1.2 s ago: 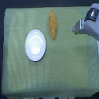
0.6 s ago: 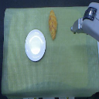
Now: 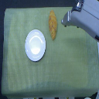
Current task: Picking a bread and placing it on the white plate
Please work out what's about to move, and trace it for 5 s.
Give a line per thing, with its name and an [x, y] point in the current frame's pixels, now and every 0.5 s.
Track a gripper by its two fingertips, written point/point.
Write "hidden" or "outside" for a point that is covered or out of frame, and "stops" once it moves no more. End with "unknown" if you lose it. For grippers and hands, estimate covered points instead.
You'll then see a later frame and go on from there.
golden bread roll: [53, 25] [53, 25] [53, 25] [53, 25] [53, 25] [53, 25] [53, 25] [54, 25] [55, 25] [56, 26] [54, 29]
robot gripper: [65, 26]/[78, 27] [58, 22]/[70, 23] [51, 17]/[63, 18] [47, 15]/[59, 16] [47, 16]/[58, 17] [48, 17]/[59, 18] [49, 17]/[59, 18] [51, 17]/[57, 18] [53, 17]/[58, 17] [54, 17]/[58, 17] [52, 19]/[56, 20]

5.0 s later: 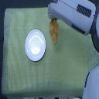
golden bread roll: [54, 29] [41, 40] [38, 43] [34, 46] [34, 46] [34, 43] [35, 42] stops
robot gripper: [52, 19]/[56, 20] [39, 30]/[43, 30] [36, 33]/[40, 33] [32, 36]/[36, 36] [31, 36]/[36, 36] [29, 34]/[38, 35] [29, 32]/[41, 33] [30, 27]/[42, 28] [32, 22]/[44, 23] [44, 24]/[56, 26] [57, 27]/[69, 28]

